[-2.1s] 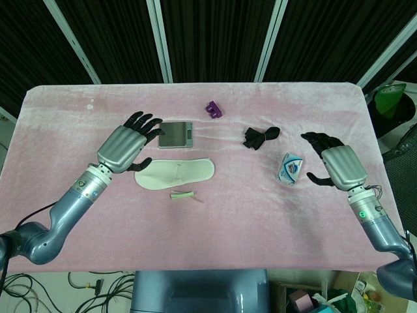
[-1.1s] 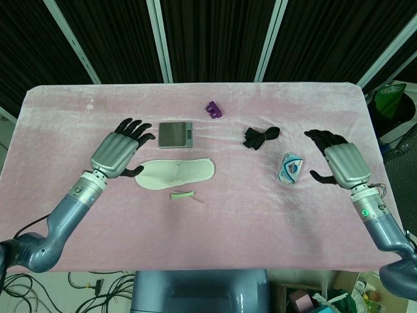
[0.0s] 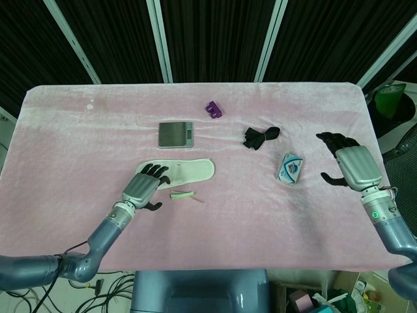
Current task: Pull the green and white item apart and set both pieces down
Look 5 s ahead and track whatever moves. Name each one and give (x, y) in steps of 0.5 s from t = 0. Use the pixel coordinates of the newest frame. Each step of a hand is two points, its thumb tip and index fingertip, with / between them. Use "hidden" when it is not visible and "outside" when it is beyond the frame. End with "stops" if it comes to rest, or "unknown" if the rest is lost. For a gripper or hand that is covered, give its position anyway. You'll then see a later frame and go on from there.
green sticky-note pad: (182, 195) (182, 195) (182, 195) (182, 194) (182, 194) (184, 191) (194, 178) (207, 168) (218, 162) stops
pale green paper strip: (193, 198) (193, 198) (193, 198) (193, 198) (192, 198) (192, 197) (203, 182) (217, 172) (228, 165) stops
left robot hand: (162, 203)/(169, 183) (177, 201)/(182, 185) (173, 201)/(177, 189) (173, 197)/(175, 190) (173, 195)/(175, 192) (176, 192)/(177, 188) (186, 179)/(187, 175) (198, 169)/(199, 166) (209, 164)/(209, 160) stops
right robot hand: (321, 173)/(316, 135) (325, 173)/(321, 135) (325, 171)/(321, 133) (327, 171)/(323, 133) (329, 171)/(325, 132) (327, 171)/(323, 132) (319, 173)/(314, 134) (294, 184)/(288, 150) (266, 186)/(260, 160) (242, 180)/(240, 159) (238, 177)/(239, 162)

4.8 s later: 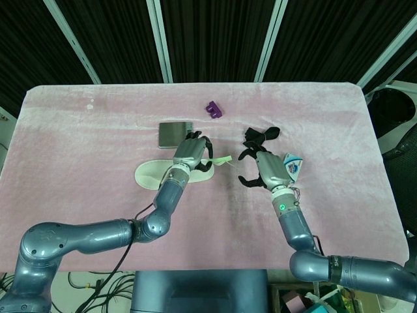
green sticky-note pad: (220, 160) (220, 160) (221, 160) (222, 160) (222, 160) (223, 161) (223, 161) (221, 162) (209, 163) (190, 177) (178, 191)
pale green paper strip: (229, 164) (229, 164) (230, 164) (230, 164) (231, 164) (231, 165) (231, 167) (240, 164) (271, 160) (268, 182) (250, 199)
left robot hand: (210, 162)/(211, 158) (211, 162)/(211, 158) (212, 162)/(212, 158) (213, 162)/(213, 158) (213, 162)/(213, 159) (214, 163)/(214, 160) (215, 164)/(215, 160) (212, 163)/(212, 160) (199, 165)/(200, 161) (181, 177)/(182, 174) (168, 192)/(169, 186)
right robot hand: (238, 177)/(238, 159) (237, 177)/(239, 167) (235, 176)/(238, 169) (233, 175)/(236, 169) (232, 172)/(236, 168) (234, 172)/(236, 169) (234, 172)/(235, 169) (243, 166)/(245, 163) (274, 163)/(275, 160) (271, 185)/(272, 182) (253, 203)/(254, 196)

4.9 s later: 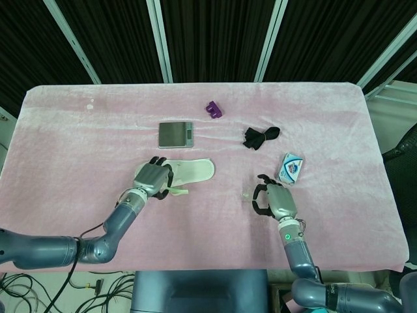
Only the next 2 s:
pale green paper strip: (250, 198) (252, 204) (253, 207) stops
left robot hand: (167, 190)/(169, 186) (169, 197)/(172, 184) (164, 192)/(169, 167) (128, 186)/(131, 149) (87, 196)/(87, 157)
right robot hand: (253, 202)/(254, 199) (252, 210)/(254, 186) (269, 204)/(276, 165) (317, 187)/(330, 145) (346, 188)/(361, 145)

